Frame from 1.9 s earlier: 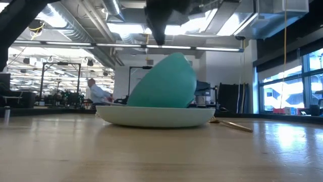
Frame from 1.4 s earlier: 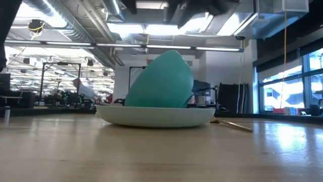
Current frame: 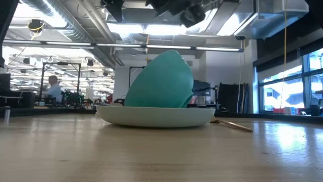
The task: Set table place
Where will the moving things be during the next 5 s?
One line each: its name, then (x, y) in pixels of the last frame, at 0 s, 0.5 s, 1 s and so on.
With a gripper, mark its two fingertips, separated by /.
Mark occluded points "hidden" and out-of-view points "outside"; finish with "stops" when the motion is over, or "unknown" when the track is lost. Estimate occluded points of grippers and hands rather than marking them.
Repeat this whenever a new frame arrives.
teal bowl: (159, 83) (159, 83) (159, 83) (159, 83) (159, 83) (159, 83) (159, 83) (159, 83) (159, 83) (155, 84) (152, 87)
robot's left gripper: (120, 23)/(121, 23) (121, 23)/(122, 23) (121, 26)/(123, 26) (120, 39)/(121, 39) (117, 39)/(118, 39) (124, 36)/(125, 36) (126, 34)/(128, 34) stops
robot's right gripper: (147, 7)/(155, 16) (168, 21)/(177, 25) (173, 39)/(177, 41) (169, 32)/(177, 37) (161, 20)/(163, 31) (183, 49)/(178, 54) (186, 50)/(178, 55) (172, 49)/(163, 51) (179, 49)/(170, 51) (185, 58)/(176, 60) (174, 74)/(174, 74)

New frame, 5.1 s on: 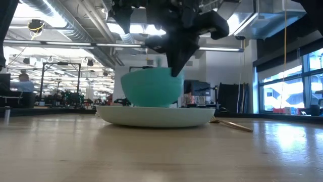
teal bowl: (152, 88) (149, 95) (154, 98) (148, 99) stops
robot's left gripper: (127, 34)/(129, 33) (127, 34)/(129, 33) (127, 34)/(129, 33) (127, 34)/(129, 33) (124, 33)/(125, 32) outside outside outside outside outside (88, 15)/(86, 9)
robot's right gripper: (174, 75)/(174, 75) (169, 83)/(169, 83) (169, 95)/(167, 96) (169, 70)/(164, 72) (185, 21)/(185, 25) outside outside outside outside outside outside

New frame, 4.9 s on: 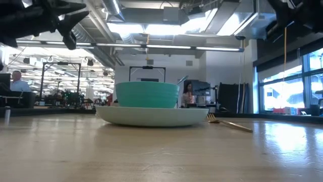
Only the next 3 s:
robot's left gripper: (89, 12)/(86, 7) (87, 18)/(84, 13) (87, 45)/(85, 40) (86, 55)/(84, 51) stops
robot's right gripper: outside outside (263, 16)/(258, 23) (260, 64)/(257, 69) (261, 64)/(258, 69) (267, 50)/(262, 55) (273, 36)/(266, 41)

